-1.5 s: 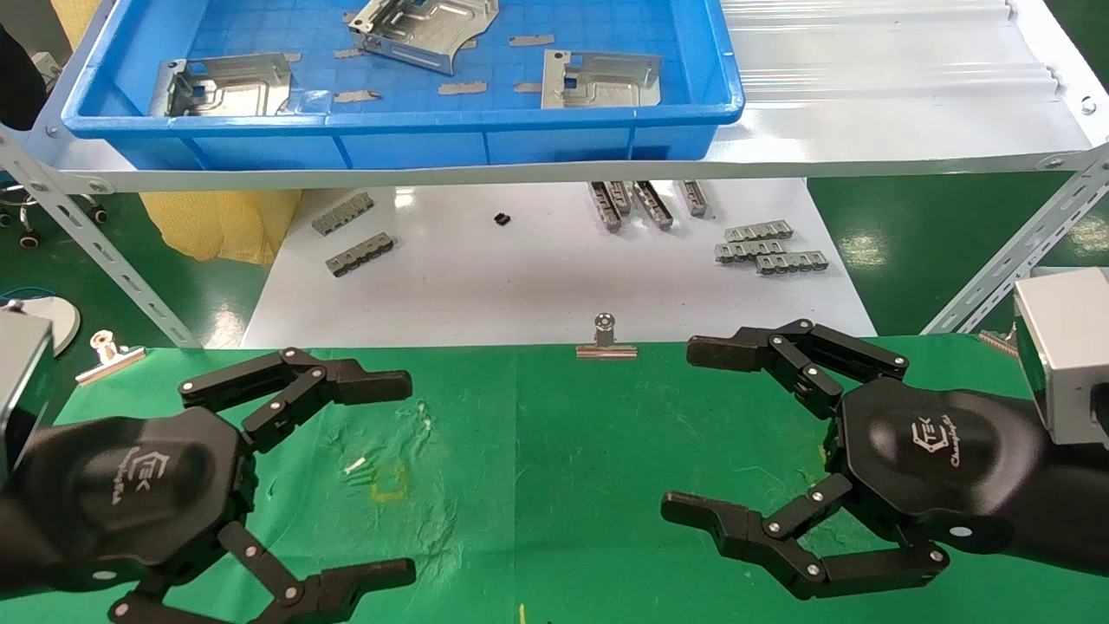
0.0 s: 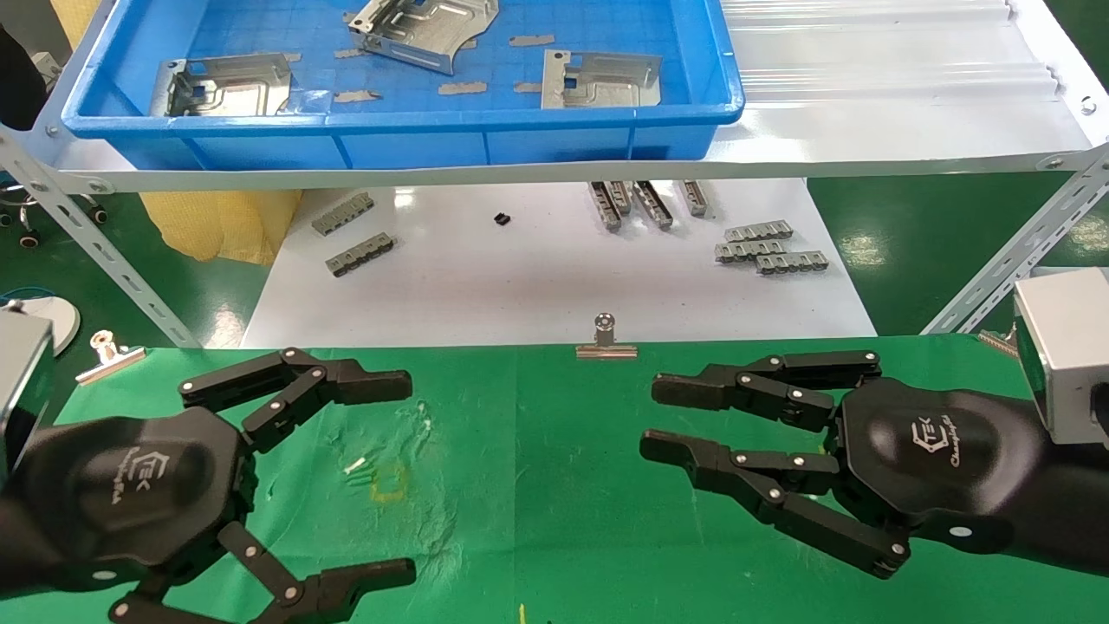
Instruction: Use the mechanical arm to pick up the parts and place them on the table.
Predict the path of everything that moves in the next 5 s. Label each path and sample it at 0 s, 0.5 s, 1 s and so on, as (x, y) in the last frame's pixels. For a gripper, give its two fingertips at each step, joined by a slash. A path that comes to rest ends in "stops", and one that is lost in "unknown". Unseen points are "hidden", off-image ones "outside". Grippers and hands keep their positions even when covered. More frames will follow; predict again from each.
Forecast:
stamped metal plate with curved cutout: (425, 23) (424, 23) (423, 23) (426, 24) (434, 28) (437, 23) (437, 12) (437, 2) (428, 257) (401, 471) (394, 502)
robot's left gripper: (415, 533)/(408, 383) (425, 250)/(387, 155) outside outside (428, 24)/outside (424, 27)/(398, 14) outside outside (411, 207)/(408, 194) (396, 423)/(396, 413) (390, 433)/(391, 424)
robot's right gripper: (709, 441)/(713, 392) (706, 422)/(707, 408) (706, 418)/(707, 412) (706, 418)/(707, 412) (706, 420)/(707, 410) (708, 437)/(712, 395) (719, 467)/(726, 374) (730, 483)/(736, 365) stops

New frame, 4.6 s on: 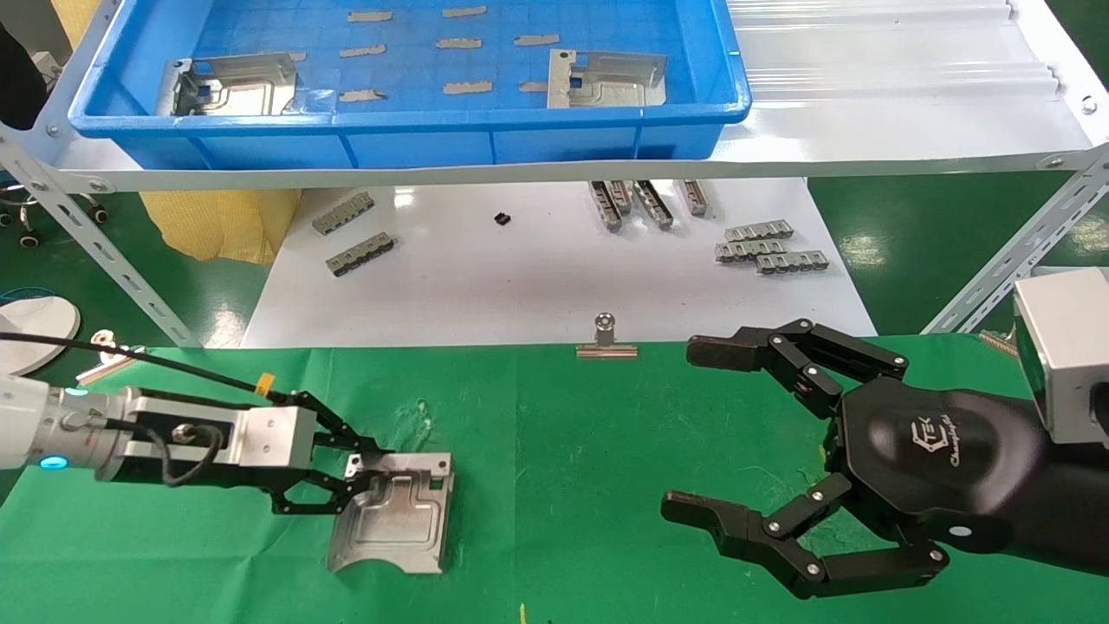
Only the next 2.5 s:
robot's left gripper: (393, 432)/(394, 423) (389, 438)/(390, 428) (382, 443)/(382, 410) (373, 391)/(355, 334) (370, 385)/(346, 317) (374, 368)/(347, 296)

